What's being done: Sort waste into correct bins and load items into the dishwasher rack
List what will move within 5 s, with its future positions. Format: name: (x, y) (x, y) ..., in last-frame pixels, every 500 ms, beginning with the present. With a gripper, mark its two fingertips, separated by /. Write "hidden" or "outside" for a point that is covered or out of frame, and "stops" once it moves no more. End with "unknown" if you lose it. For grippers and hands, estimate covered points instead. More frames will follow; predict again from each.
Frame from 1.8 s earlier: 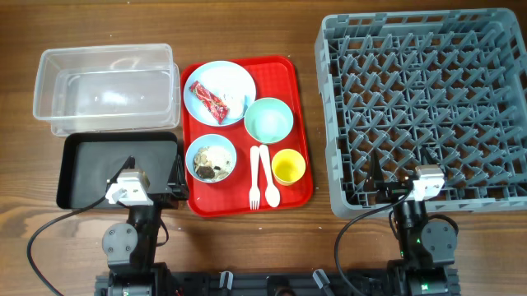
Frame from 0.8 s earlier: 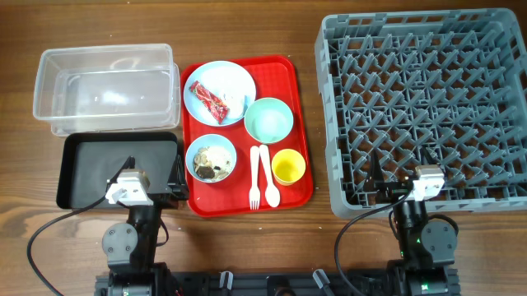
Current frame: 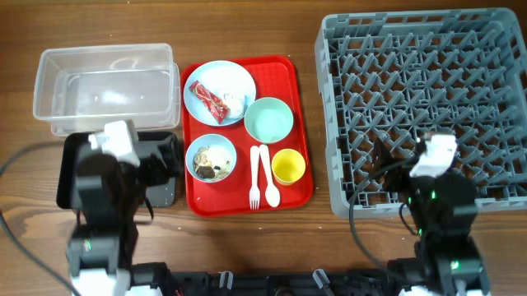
red wrapper: (209, 101) (209, 101) (209, 101) hidden hidden (194, 69) hidden (115, 107) stops
crumpled white napkin: (231, 104) (231, 104) (231, 104) (231, 104) (231, 104) (231, 104) (231, 104) hidden hidden (153, 100) (152, 99)
robot's left gripper: (132, 145)/(174, 137) (157, 91)/(194, 83) (201, 99)/(228, 91) (205, 106)/(219, 102) (208, 107)/(208, 106) (178, 69)/(178, 69) (180, 81)/(201, 74) (229, 104)/(229, 104) (127, 81)/(136, 75) (109, 142)/(110, 141) (114, 140)/(117, 135)
robot's right gripper: (378, 139)/(423, 141) (374, 124)/(419, 127) stops

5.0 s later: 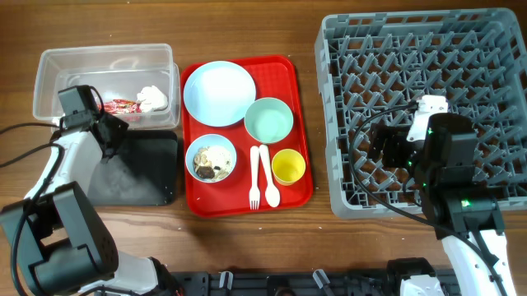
light blue bowl: (211, 158) (211, 158) (211, 158) (211, 158) (201, 153) (174, 145) (149, 138) (172, 141) (219, 148) (226, 150) (226, 150)
rice and food scraps: (212, 163) (212, 163) (212, 163) (212, 163) (202, 158) (168, 160) (142, 162) (146, 159) stops
yellow cup: (288, 166) (288, 166) (288, 166) (288, 166) (288, 166) (288, 166) (288, 166) (288, 166) (288, 166) (287, 163) (295, 141)
robot's left gripper: (114, 140)/(117, 135) (127, 140)/(127, 140) (119, 135)/(121, 132) (215, 138)/(232, 138) (230, 157)/(230, 157) (172, 134)/(172, 134) (132, 123)/(132, 123) (163, 120)/(163, 120) (233, 147)/(248, 147) (272, 162)/(284, 166) (290, 107)/(290, 107)
robot's right gripper: (373, 126)/(419, 129) (373, 127)/(419, 129) (373, 127)/(419, 129) (373, 126)/(419, 129) (373, 127)/(419, 130) (373, 127)/(418, 130) (373, 127)/(418, 130) (373, 127)/(418, 130) (373, 127)/(418, 130) (373, 128)/(418, 131) (313, 128)/(336, 111)

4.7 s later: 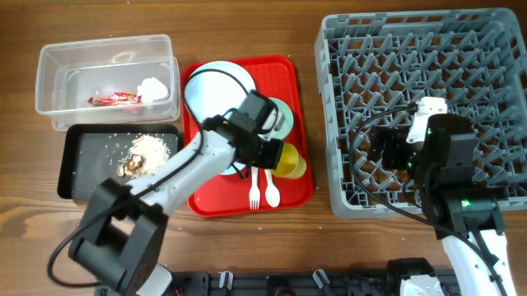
yellow cup: (287, 161) (301, 128) (306, 109) (343, 119) (416, 150) hidden hidden (409, 159) stops
mint green bowl: (268, 120) (268, 120) (268, 120) (268, 120) (268, 120) (268, 120) (279, 103) (329, 20) (336, 35) (343, 50) (347, 59)
robot's left gripper: (276, 159)/(276, 159) (301, 120)/(301, 120) (297, 117)/(297, 117) (219, 117)/(241, 110) (185, 114)/(214, 108) (160, 150)/(196, 136) (153, 153)/(190, 134) (153, 151)/(190, 133) (153, 150)/(190, 132) (153, 150)/(190, 132) (109, 169)/(140, 137)
robot's right gripper: (373, 129)/(418, 132) (308, 129)/(311, 103) (309, 126)/(310, 112) (358, 113)/(378, 115) (409, 149)/(435, 159) (342, 81)/(381, 81) (286, 123)/(295, 122) (370, 10)/(371, 10) (397, 27)/(398, 27) (349, 68)/(376, 56) (244, 136)/(266, 128)

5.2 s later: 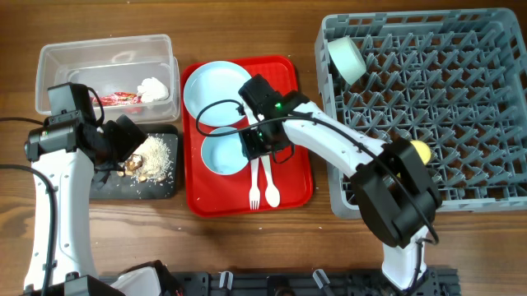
light blue bowl: (226, 150) (323, 78) (441, 24) (405, 56) (388, 66) stops
white plastic spoon: (269, 176) (273, 176) (273, 176) (273, 176) (273, 176) (290, 163) (315, 144) (347, 145) (341, 160) (341, 160) hidden
robot's right gripper: (245, 153)/(260, 148) (358, 27)/(359, 27) (446, 31)/(446, 31) (402, 49)/(409, 47) (297, 114)/(325, 106) (267, 180)/(291, 171) (286, 166)/(289, 166) (349, 140)/(352, 140) (288, 111)/(312, 107) (256, 177)/(280, 169) (257, 183)/(276, 177)

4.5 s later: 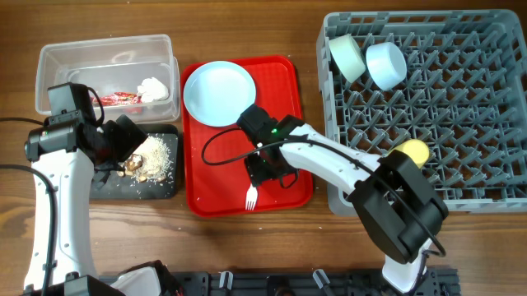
white plastic fork: (255, 179) (265, 175) (289, 166) (350, 138) (342, 127) stops
light blue plate: (219, 94) (219, 94) (219, 94) (219, 94) (224, 93) (247, 91) (270, 90) (318, 97) (382, 110) (383, 110) (390, 111)
robot's right gripper: (256, 178)/(279, 169) (261, 182)/(278, 177) (280, 165)/(283, 165) (345, 143)/(361, 143) (253, 81)/(279, 74) (254, 107)/(267, 107) (286, 112)/(286, 112) (411, 73)/(412, 73) (397, 91)/(427, 85) (415, 96)/(441, 101) (401, 117)/(423, 122)

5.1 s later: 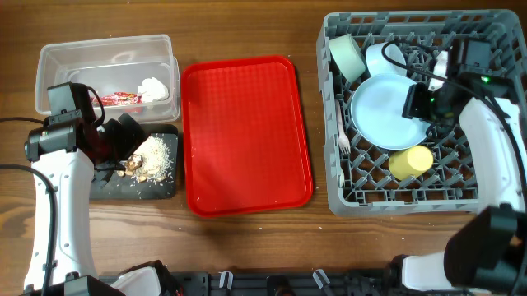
light blue plate: (391, 111) (391, 107) (389, 104) (390, 101) (388, 100) (383, 100) stops
robot's left gripper: (114, 168)/(144, 136) (114, 168)/(144, 136) (114, 168)/(144, 136) (114, 168)/(144, 136) (114, 168)/(144, 136) (131, 148)/(165, 124) (154, 167)/(196, 159) (144, 173)/(188, 169) stops
robot's right gripper: (406, 108)/(431, 114) (418, 118)/(428, 121) (431, 111)/(431, 111) (463, 83)/(463, 83) (426, 88)/(427, 88) (369, 83)/(412, 84) (356, 131)/(397, 128) (363, 164)/(406, 161) (372, 153)/(422, 140) (363, 155)/(407, 147) (363, 155)/(408, 147)

